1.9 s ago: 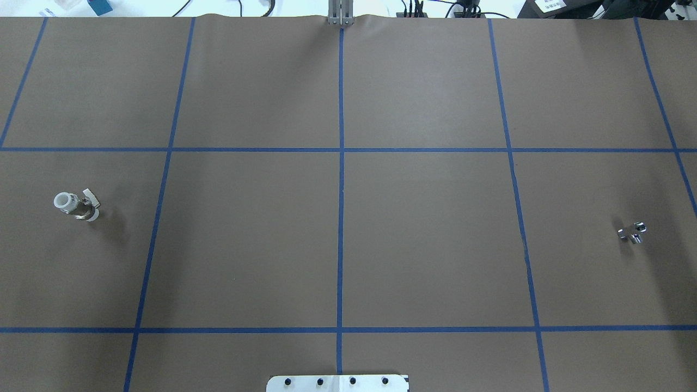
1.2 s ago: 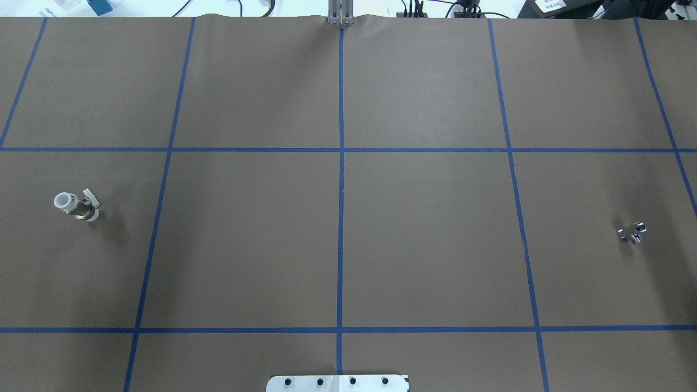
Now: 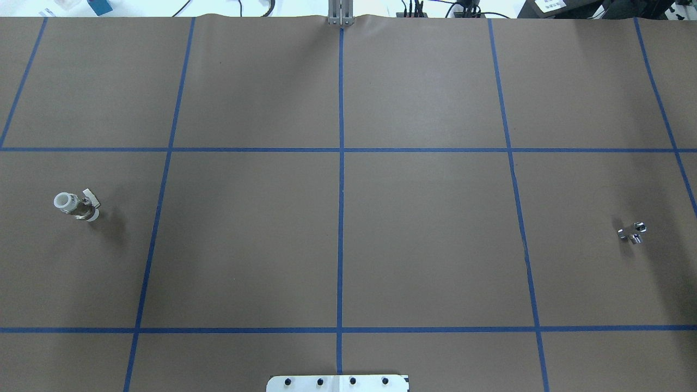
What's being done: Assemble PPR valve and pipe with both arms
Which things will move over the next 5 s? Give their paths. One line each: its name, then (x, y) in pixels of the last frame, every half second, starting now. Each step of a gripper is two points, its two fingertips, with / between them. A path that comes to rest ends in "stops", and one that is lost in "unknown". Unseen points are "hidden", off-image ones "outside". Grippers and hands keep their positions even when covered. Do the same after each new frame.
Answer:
white PPR valve: (78, 206) (78, 206) (78, 206) (78, 206) (79, 205) (82, 204) (92, 198) (141, 173) (236, 183) (321, 193) (338, 199)
robot's left gripper: outside (50, 162)/(80, 183) (60, 194)/(90, 217) (66, 199)/(94, 221) (71, 199)/(96, 220) (73, 203)/(91, 221) (82, 199)/(95, 211) (131, 174)/(149, 179) (230, 183)/(250, 186) (317, 195)/(337, 196) (330, 200)/(351, 202)

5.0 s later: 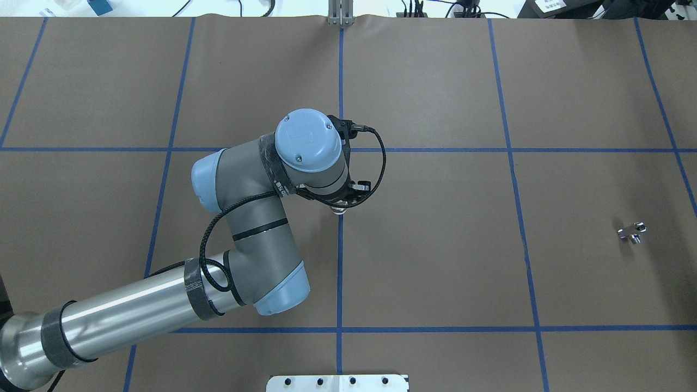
robot's left gripper: (330, 200)/(351, 202) (331, 206)/(351, 208) (329, 206)/(354, 208) (322, 192)/(359, 196) (241, 154)/(288, 169) (78, 101)/(117, 132) outside outside stops
robot's right gripper: outside outside outside outside outside outside outside (643, 174)/(682, 173) (618, 202)/(655, 198) (613, 221)/(649, 216) (615, 231)/(645, 227)

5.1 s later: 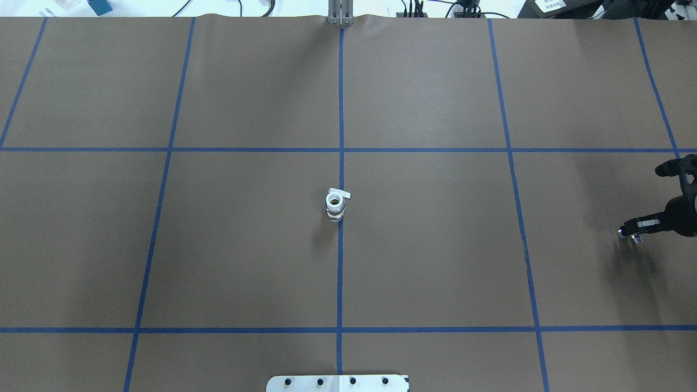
chrome pipe fitting: (633, 232) (629, 230) (606, 208) (551, 176) (464, 177) (378, 179) (329, 184) (331, 196) stops
robot's right gripper: (617, 231)/(639, 228) (618, 228)/(630, 227) (602, 210)/(613, 209) (539, 160)/(551, 162) (431, 155)/(445, 159) (348, 169)/(360, 176) (326, 177)/(337, 183) (327, 187)/(339, 193) (326, 195)/(337, 202) (327, 193)/(339, 199) (328, 189)/(340, 195)

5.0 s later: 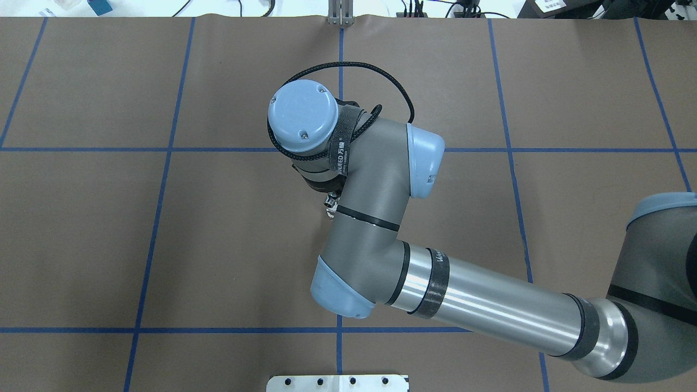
robot's right gripper: (328, 189)/(340, 195) (330, 188)/(342, 194) (330, 189)/(341, 195) (330, 193)/(342, 199) (330, 194)/(342, 200) (331, 193)/(342, 199) (329, 192)/(341, 198) (328, 192)/(340, 197) (317, 180)/(350, 196) (314, 155)/(355, 175) (381, 95)/(427, 115)

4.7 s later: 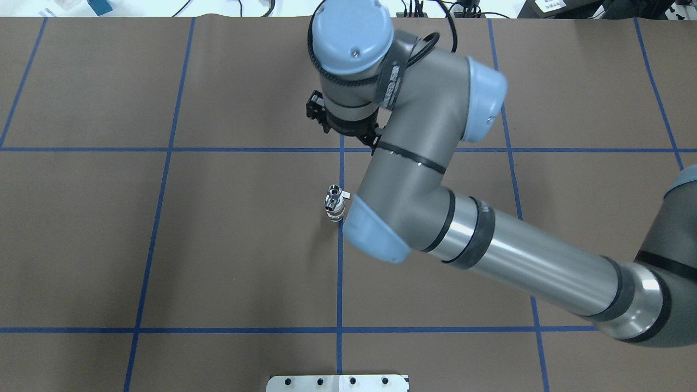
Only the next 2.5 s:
robot's right gripper: (330, 129)/(374, 151) (439, 74)/(489, 90) (567, 74)/(618, 75) (685, 118)/outside outside outside

